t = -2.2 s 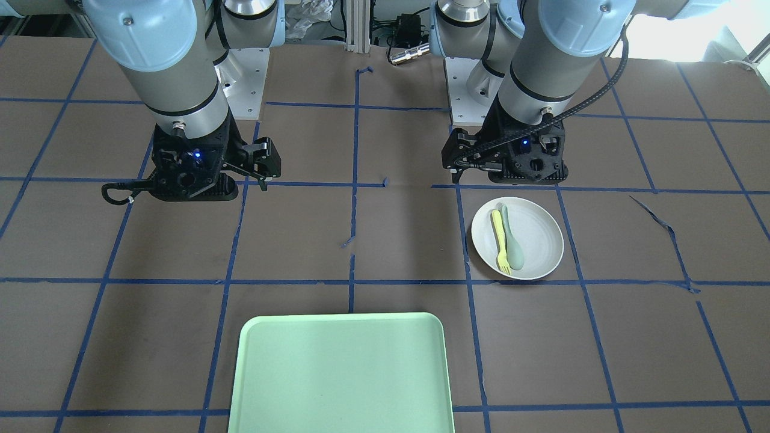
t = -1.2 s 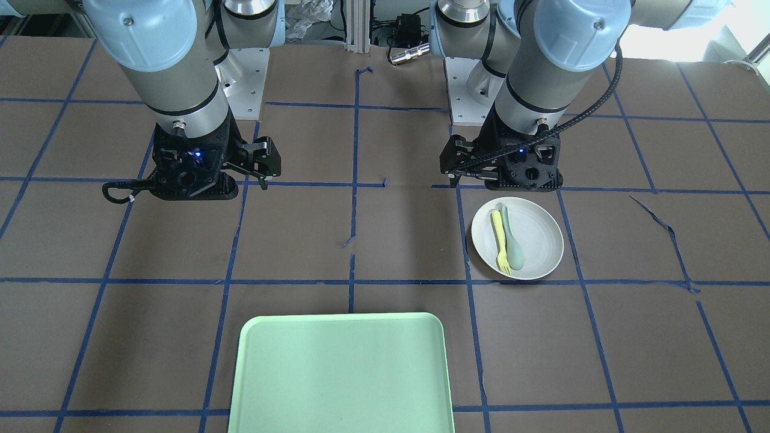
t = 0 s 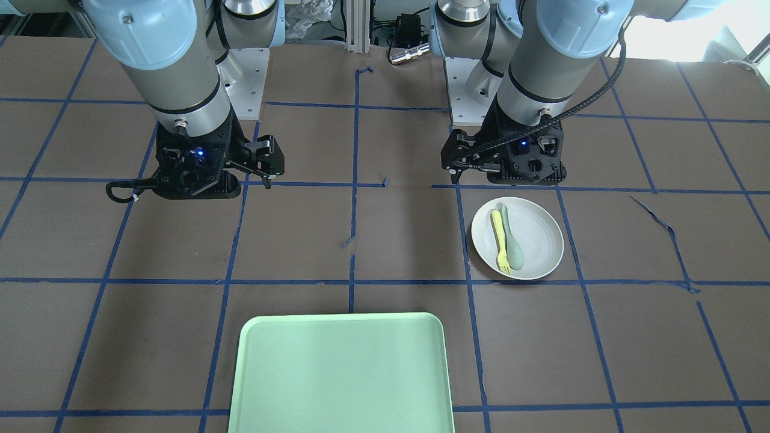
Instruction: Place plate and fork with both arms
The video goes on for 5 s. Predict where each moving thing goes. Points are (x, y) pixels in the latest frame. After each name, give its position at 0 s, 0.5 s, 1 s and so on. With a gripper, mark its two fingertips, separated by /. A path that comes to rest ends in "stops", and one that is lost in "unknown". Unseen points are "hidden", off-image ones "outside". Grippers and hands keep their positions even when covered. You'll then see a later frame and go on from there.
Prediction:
white round plate: (517, 238) (517, 238) (517, 238) (517, 238) (517, 238) (517, 238) (520, 243) (526, 254) (510, 279) (434, 339) (379, 378)
yellow plastic fork: (499, 242) (499, 242) (499, 242) (499, 242) (499, 242) (499, 242) (502, 247) (507, 259) (491, 284) (415, 345) (360, 385)
pale green spoon: (511, 238) (511, 238) (511, 238) (511, 238) (511, 238) (511, 238) (515, 243) (521, 253) (505, 276) (432, 337) (378, 376)
robot's left gripper: (509, 182)/(455, 181) (531, 194)/(478, 194) (599, 215)/(555, 216) (601, 223)/(566, 221) (579, 226)/(555, 224) (567, 230)/(546, 228) (555, 232)/(551, 231) (575, 235)/(574, 235) (557, 260)/(555, 260) (481, 325)/(479, 325) (422, 367)/(420, 367)

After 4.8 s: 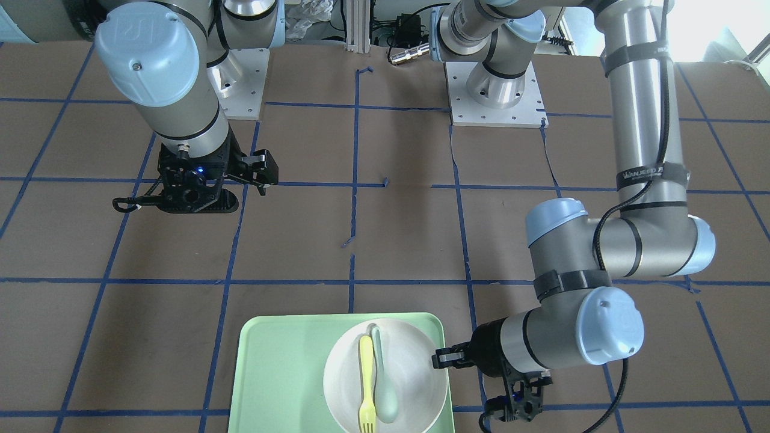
white round plate: (385, 378) (368, 378) (350, 378) stops
yellow plastic fork: (366, 385) (350, 384) (334, 384) (331, 384) stops
pale green spoon: (384, 376) (367, 375) (351, 374) stops
robot's left gripper: (439, 359)/(437, 360) (407, 368)/(405, 368) (399, 365)/(396, 365) (442, 362)/(405, 363) (542, 303)/(488, 298) (572, 259)/(519, 252) (569, 251)/(517, 244) stops
robot's right gripper: (262, 191)/(206, 192) (262, 192)/(206, 192) (264, 196)/(208, 197) (267, 235)/(209, 236) (288, 311)/(245, 312) (325, 362)/(296, 363) (335, 373)/(309, 373) (338, 373)/(314, 372) (339, 372)/(315, 371) (332, 371)/(322, 371) (330, 371)/(324, 370)

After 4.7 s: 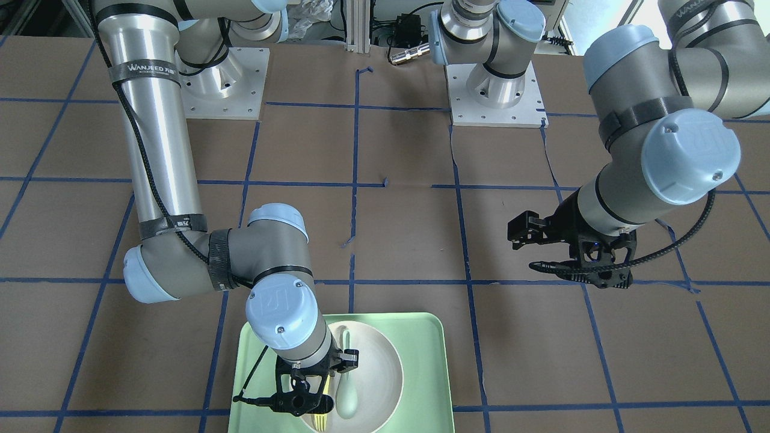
yellow plastic fork: (324, 384) (328, 385) (330, 385) (330, 385) (328, 384) (325, 384) (325, 384) (326, 385) (322, 385) (319, 385) (306, 388)
robot's left gripper: (568, 251)/(516, 244) (569, 251)/(517, 244) (574, 248)/(521, 242) (576, 246)/(523, 240) (576, 247)/(522, 240) (575, 247)/(522, 240) (576, 248)/(523, 242) (589, 249)/(536, 244) stops
robot's right gripper: (331, 371)/(323, 370) (327, 369)/(326, 369) (332, 366)/(322, 365) (345, 369)/(308, 369) (344, 369)/(309, 368) (336, 370)/(317, 369) (336, 369)/(317, 369) (338, 369)/(313, 369) (331, 368)/(310, 368) (329, 365)/(308, 365) (322, 365)/(317, 365)

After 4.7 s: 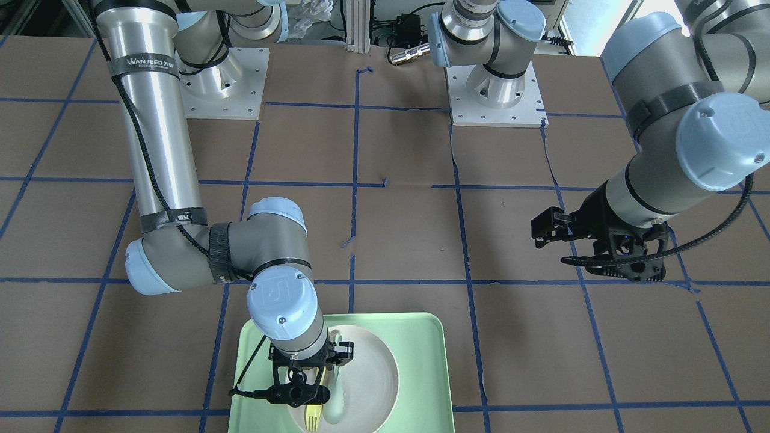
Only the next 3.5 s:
yellow plastic fork: (318, 385) (298, 389) (279, 394) (267, 394) (261, 391) (255, 388) stops
robot's left gripper: (592, 248)/(539, 243) (594, 246)/(540, 241) (594, 245)/(540, 239) (587, 243)/(534, 237) (580, 240)/(527, 234) (581, 237)/(528, 232) (578, 226)/(524, 227) (544, 213)/(489, 218)
robot's right gripper: (330, 365)/(309, 364) (321, 364)/(316, 365) (306, 368)/(301, 368) (266, 376)/(261, 376) (275, 365)/(270, 365) (280, 361)/(248, 364) (262, 295)/(205, 299) (239, 202)/(175, 204)

